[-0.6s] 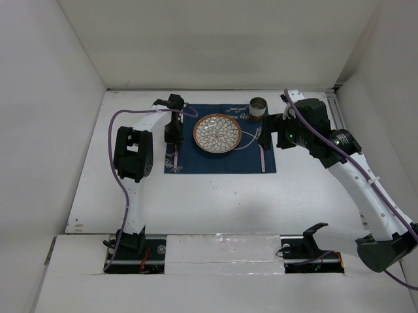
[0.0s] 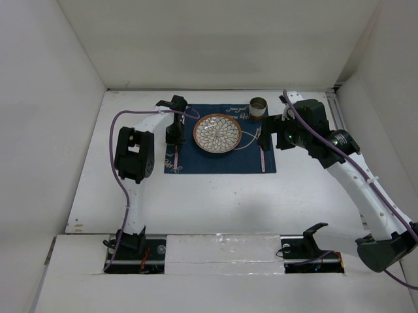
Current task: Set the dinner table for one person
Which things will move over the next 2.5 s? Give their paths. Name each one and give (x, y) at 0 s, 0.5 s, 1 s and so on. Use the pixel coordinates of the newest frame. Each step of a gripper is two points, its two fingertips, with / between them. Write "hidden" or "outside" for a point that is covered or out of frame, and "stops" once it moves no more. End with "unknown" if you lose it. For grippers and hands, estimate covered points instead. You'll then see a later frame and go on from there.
robot's left gripper: (177, 152)/(178, 152) (176, 154)/(177, 154) (168, 152)/(181, 152) (146, 126)/(170, 119) (103, 140)/(128, 121) (85, 160)/(107, 136)
robot's right gripper: (258, 141)/(281, 136) (258, 141)/(280, 136) (257, 141)/(280, 136) (265, 128)/(290, 125) (314, 120)/(345, 123) (332, 137)/(365, 142)

